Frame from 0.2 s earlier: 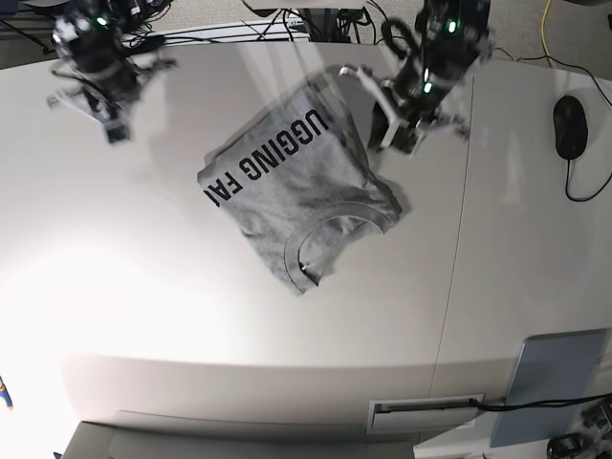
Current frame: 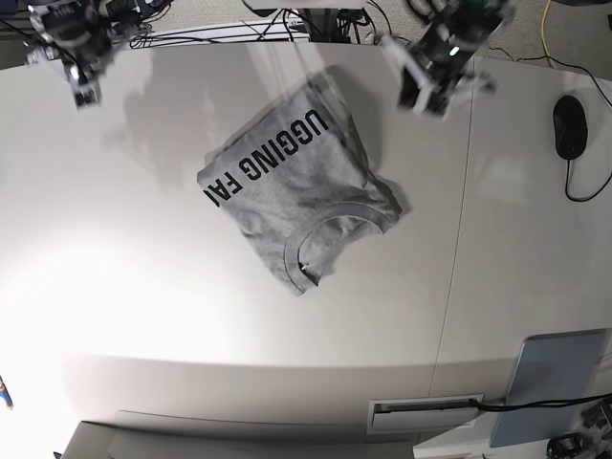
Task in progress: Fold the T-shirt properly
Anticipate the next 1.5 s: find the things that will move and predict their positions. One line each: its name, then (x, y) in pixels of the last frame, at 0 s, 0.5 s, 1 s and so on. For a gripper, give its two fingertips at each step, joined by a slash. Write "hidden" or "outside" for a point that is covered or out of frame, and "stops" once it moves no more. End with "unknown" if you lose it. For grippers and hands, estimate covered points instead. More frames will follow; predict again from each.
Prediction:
robot's left gripper: (410, 108)/(408, 107) outside outside outside
robot's right gripper: (102, 61)/(101, 61) outside outside outside

